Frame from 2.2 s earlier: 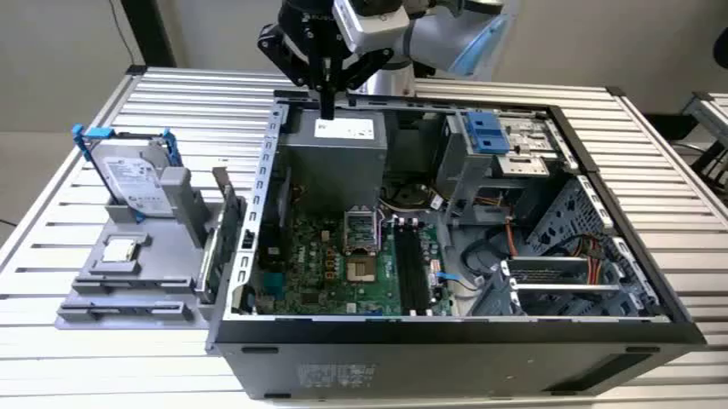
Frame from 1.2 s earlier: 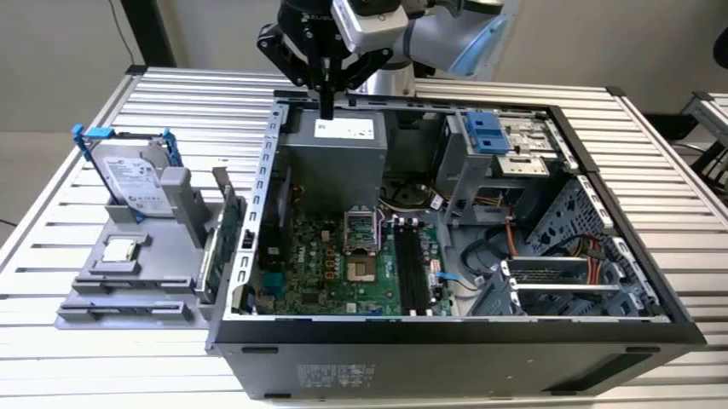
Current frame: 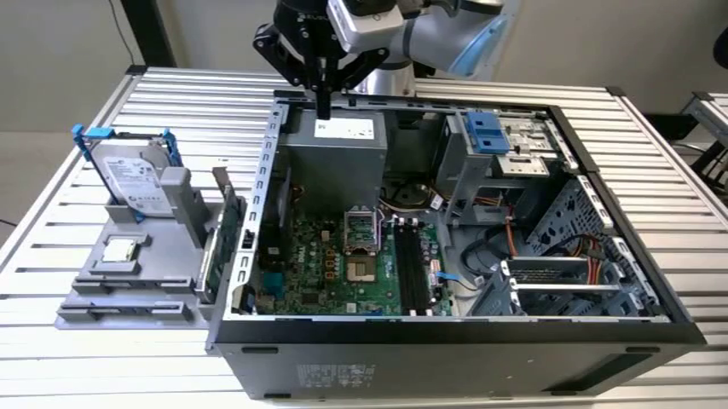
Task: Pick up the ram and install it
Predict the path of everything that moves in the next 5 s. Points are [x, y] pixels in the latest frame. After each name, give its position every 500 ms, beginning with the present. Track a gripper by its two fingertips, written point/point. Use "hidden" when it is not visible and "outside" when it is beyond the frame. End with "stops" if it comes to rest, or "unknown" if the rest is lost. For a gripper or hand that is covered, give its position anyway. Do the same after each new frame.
gripper: [325, 115]/[325, 115] [322, 115]/[322, 115] [320, 114]/[320, 114] [319, 114]/[319, 114] [315, 114]/[315, 114] [311, 114]/[311, 114] [308, 114]/[308, 114] [304, 114]/[304, 114] [299, 114]/[299, 114] [294, 114]/[294, 114] [289, 113]/[289, 113]

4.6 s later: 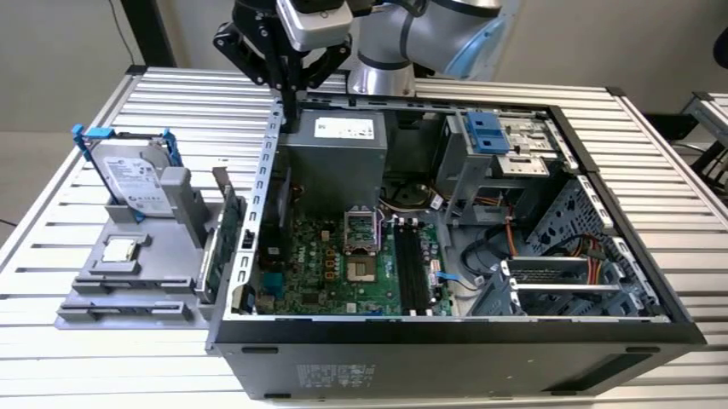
gripper: [293, 114]/[293, 114] [288, 113]/[288, 113] [283, 113]/[283, 113] [278, 113]/[278, 113] [272, 113]/[272, 113] [263, 113]/[263, 113] [253, 112]/[253, 112] [245, 112]/[245, 112] [236, 112]/[236, 112] [227, 112]/[227, 112] [218, 111]/[218, 111]

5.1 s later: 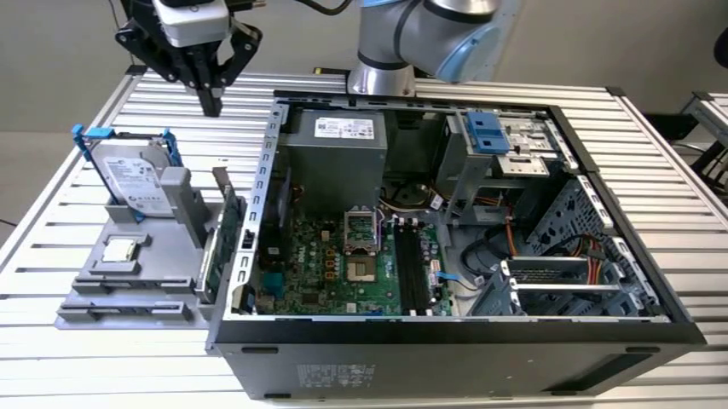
gripper: [216, 111]/[216, 111] [207, 111]/[207, 111] [197, 111]/[197, 111] [187, 110]/[187, 110] [177, 110]/[177, 110] [168, 110]/[168, 110] [159, 109]/[159, 109] [150, 109]/[150, 109] [141, 109]/[141, 109] [132, 109]/[132, 109] [122, 108]/[122, 108]

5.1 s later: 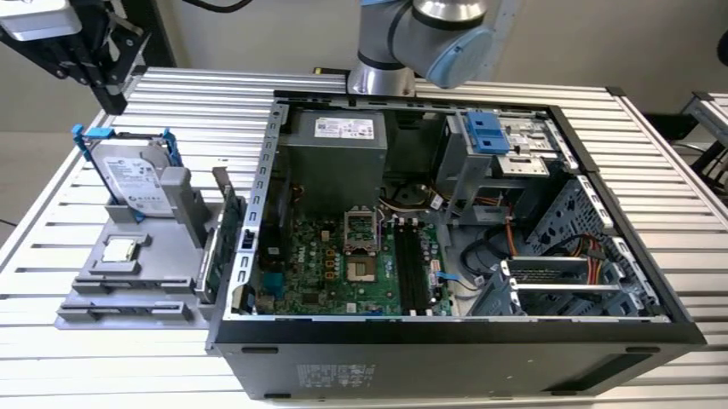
gripper: [120, 108]/[120, 108] [111, 108]/[111, 108] [103, 108]/[103, 108] [103, 108]/[103, 108] [102, 108]/[102, 108] [97, 110]/[97, 110] [92, 112]/[92, 112] [87, 113]/[87, 113] [81, 116]/[81, 116] [76, 120]/[76, 120] [72, 127]/[72, 127]

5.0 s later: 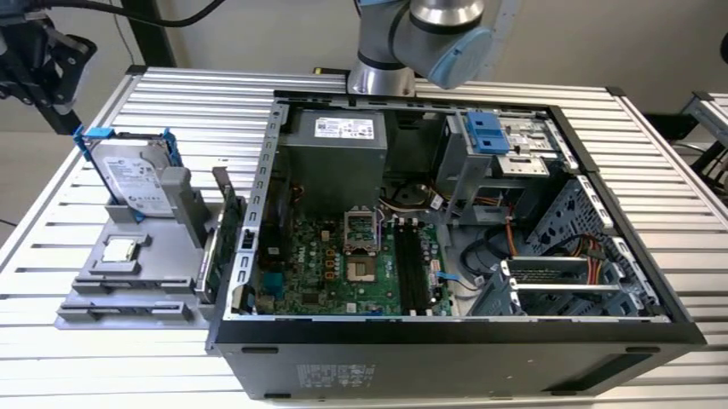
gripper: [72, 127]/[72, 127] [67, 135]/[67, 135] [62, 142]/[62, 142] [59, 146]/[59, 146] [57, 150]/[57, 150] [55, 153]/[55, 153] [54, 156]/[54, 156] [52, 158]/[52, 158] [51, 161]/[51, 161] stops

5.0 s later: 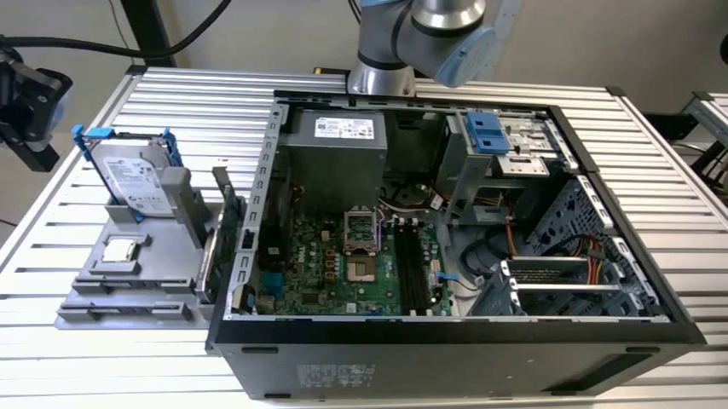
gripper: [49, 164]/[49, 164] [49, 165]/[49, 165] [48, 166]/[48, 166] [47, 168]/[47, 168] [44, 173]/[44, 173] [42, 179]/[42, 179] stops

